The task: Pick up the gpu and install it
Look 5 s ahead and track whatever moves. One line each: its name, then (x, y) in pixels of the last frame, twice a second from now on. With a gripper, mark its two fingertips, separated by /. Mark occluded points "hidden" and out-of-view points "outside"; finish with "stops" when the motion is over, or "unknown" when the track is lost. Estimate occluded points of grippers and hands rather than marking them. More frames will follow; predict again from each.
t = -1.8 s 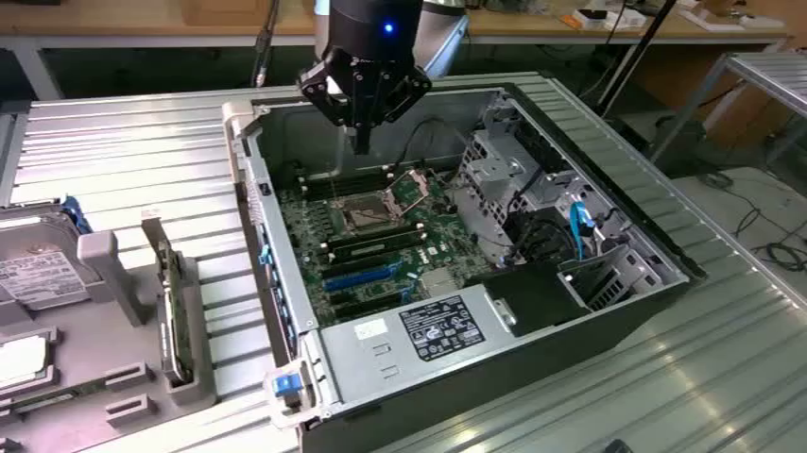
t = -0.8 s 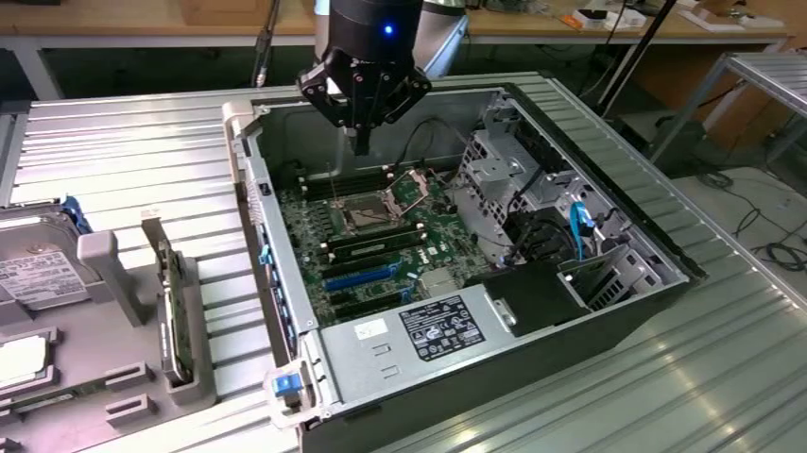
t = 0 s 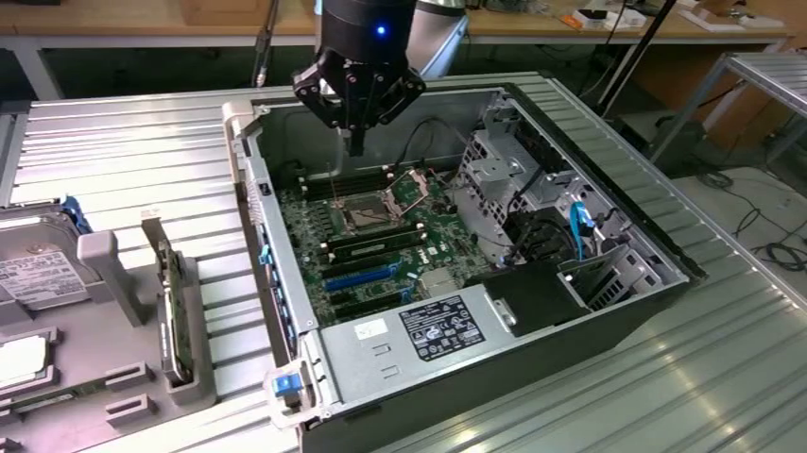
robot gripper: (352, 156)/(359, 156) (340, 163)/(348, 163) (332, 168)/(340, 168) (330, 170)/(337, 170) (327, 171)/(335, 171) (324, 173)/(331, 173) (316, 179)/(323, 178) (308, 182)/(317, 181) (297, 190)/(306, 188) (283, 199)/(292, 198) (266, 210)/(276, 209)

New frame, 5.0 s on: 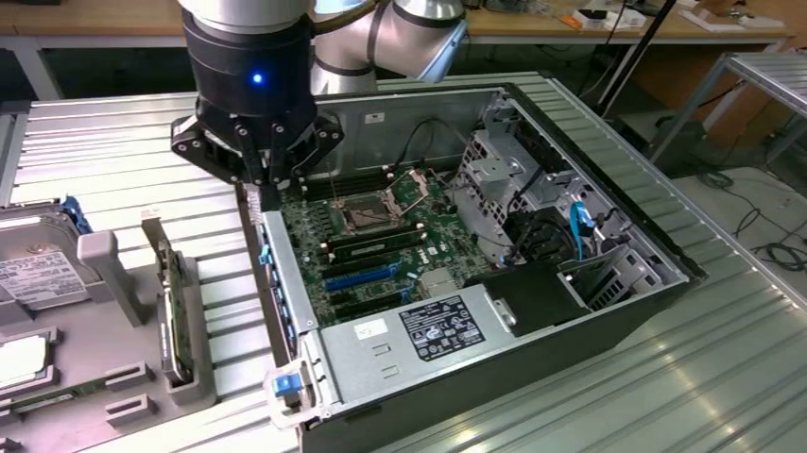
robot gripper: (266, 210)/(276, 209) (239, 223)/(250, 221) (211, 235)/(223, 233) (183, 248)/(197, 245) (161, 258)/(175, 254) (157, 258)/(171, 254) (153, 258)/(167, 254) (150, 258)/(164, 254) (146, 258)/(160, 254) (134, 263)/(164, 255) (122, 268)/(169, 256)

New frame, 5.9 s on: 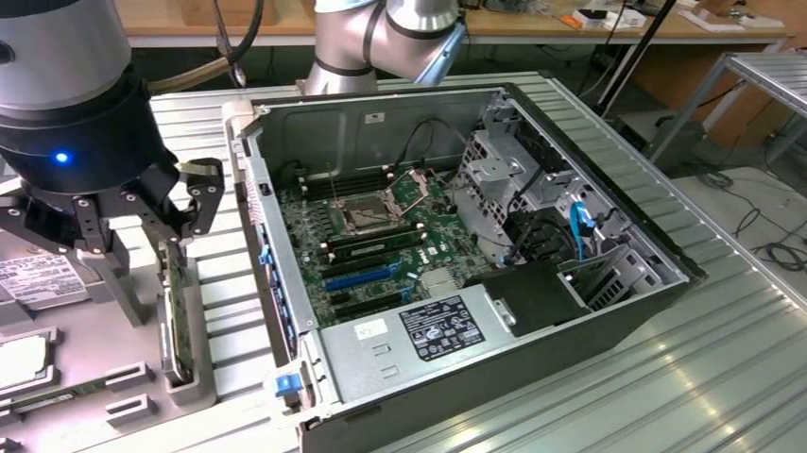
robot gripper: (101, 277)/(177, 258) (99, 293)/(170, 275) (104, 302)/(169, 285) (111, 308)/(169, 293) (117, 315)/(174, 300) (122, 320)/(177, 306) (124, 322)/(178, 308) (124, 322)/(178, 308) (126, 325)/(179, 311) (128, 328)/(180, 315) (130, 331)/(181, 317)

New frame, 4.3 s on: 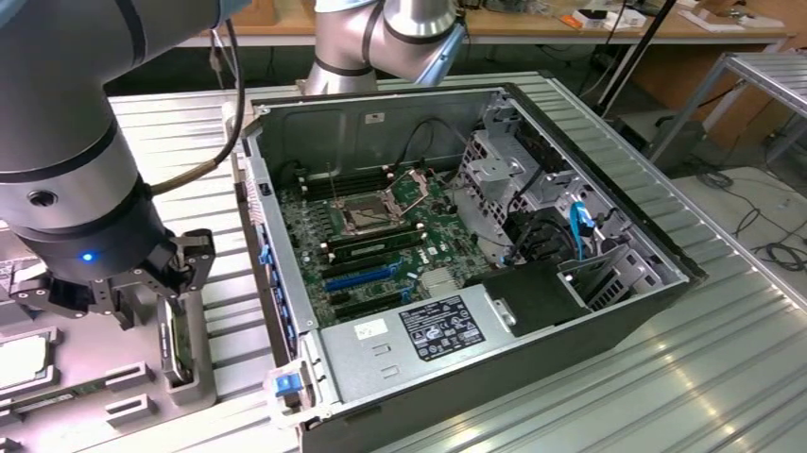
robot gripper: (127, 327)/(179, 313) (129, 330)/(181, 316) (131, 333)/(182, 319) (133, 336)/(183, 322) (136, 339)/(186, 325) (138, 337)/(187, 323) stops

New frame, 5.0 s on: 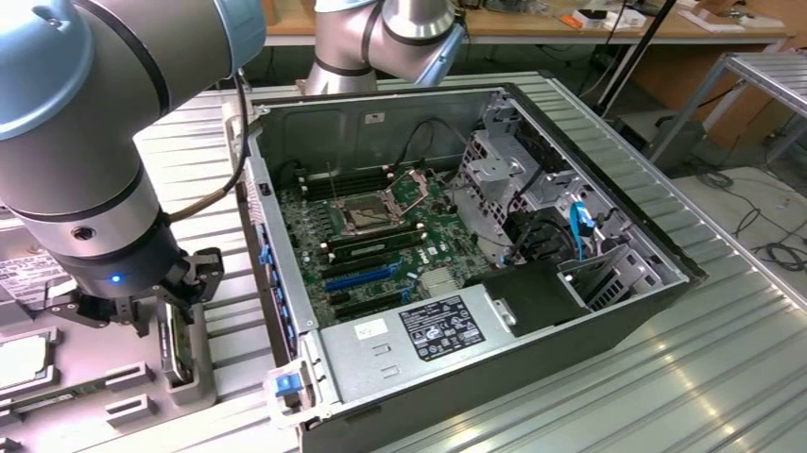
robot gripper: (143, 336)/(190, 322) (147, 335)/(187, 323) (152, 333)/(183, 324) (156, 332)/(179, 325) stops

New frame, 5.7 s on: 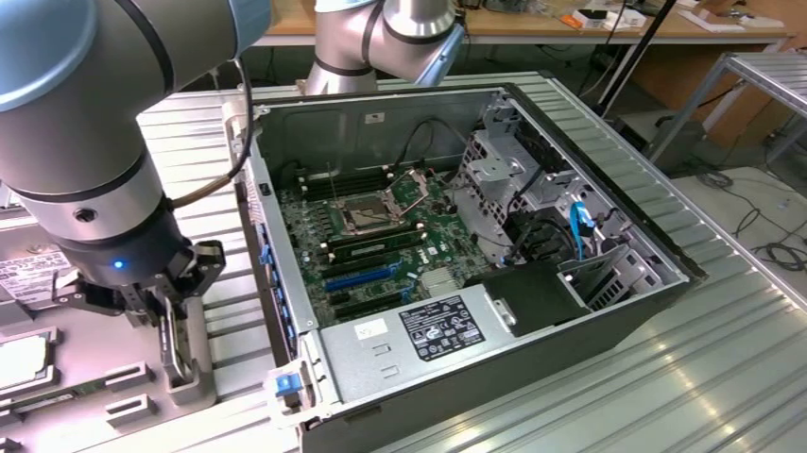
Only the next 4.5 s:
graphics card: (171, 311) (170, 308) (168, 304) (167, 302) (165, 299) (161, 294) (158, 289) (155, 284) (151, 278) (147, 272)
robot gripper: (156, 326)/(173, 321) (154, 323)/(171, 318) (152, 320)/(170, 315) (150, 317)/(168, 312) (148, 313)/(166, 308) (144, 308)/(163, 303) (140, 302)/(159, 297) (136, 297)/(155, 292) (132, 290)/(151, 284) (127, 282)/(147, 277)

